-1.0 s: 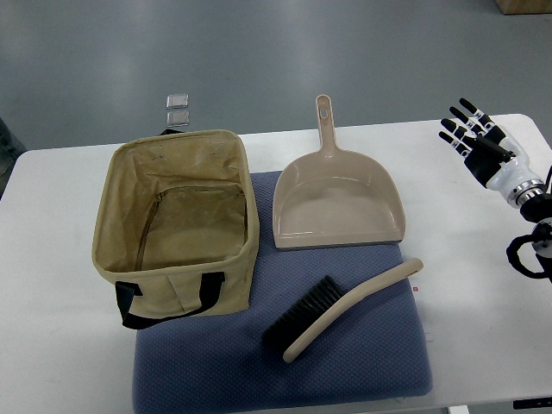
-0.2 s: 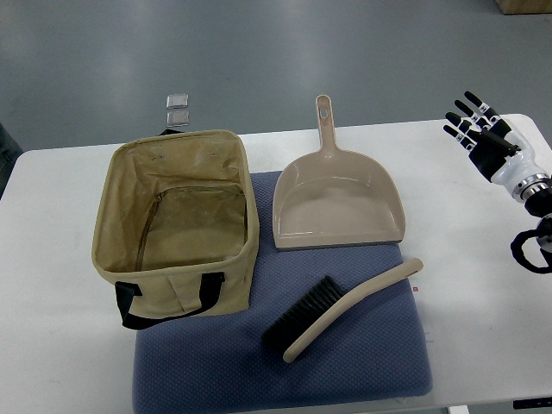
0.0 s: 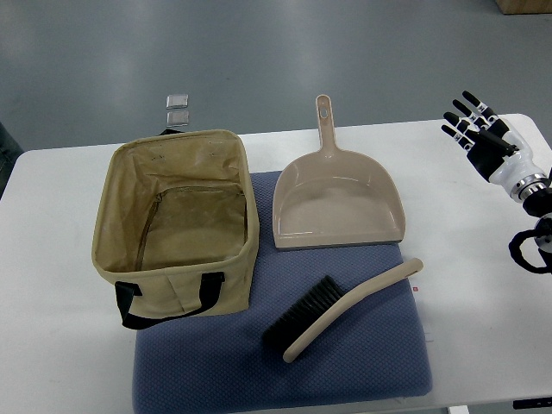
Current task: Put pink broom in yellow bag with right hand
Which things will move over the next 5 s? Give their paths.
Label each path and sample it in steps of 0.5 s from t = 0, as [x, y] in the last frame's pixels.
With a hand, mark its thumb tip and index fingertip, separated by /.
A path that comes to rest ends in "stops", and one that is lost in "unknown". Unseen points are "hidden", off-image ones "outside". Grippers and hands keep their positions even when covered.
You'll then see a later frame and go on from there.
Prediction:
pink broom with black bristles: [338, 309] [338, 309] [338, 309] [338, 309] [338, 309] [338, 309] [338, 309] [338, 307] [338, 297] [343, 273] [365, 151]
white and black five-fingered robot hand: [467, 133]/[443, 128] [466, 126]/[439, 118] [468, 132]/[440, 121] [414, 164]/[410, 137] [396, 226]/[367, 172] [391, 265]/[350, 210] [390, 284]/[350, 245] [388, 296]/[353, 272] [385, 281]/[360, 264] [387, 250]/[372, 240] [421, 131]/[407, 120]

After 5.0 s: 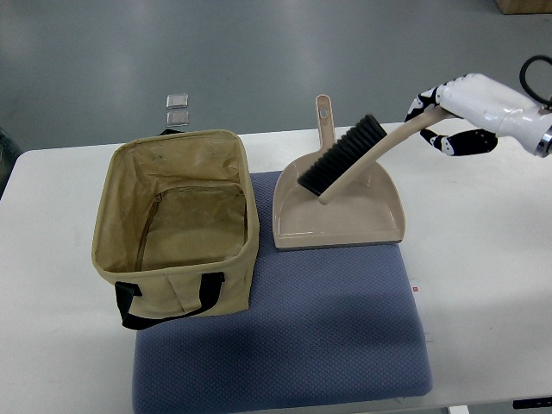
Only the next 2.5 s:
pink broom with black bristles: [366, 152] [286, 84] [187, 170] [195, 185] [203, 199] [210, 211]
white and black five-fingered robot hand: [422, 132]/[407, 121] [348, 48]/[329, 36] [239, 123]/[219, 116] [300, 103]/[295, 93] [362, 83]/[370, 70] [411, 66]/[430, 52]

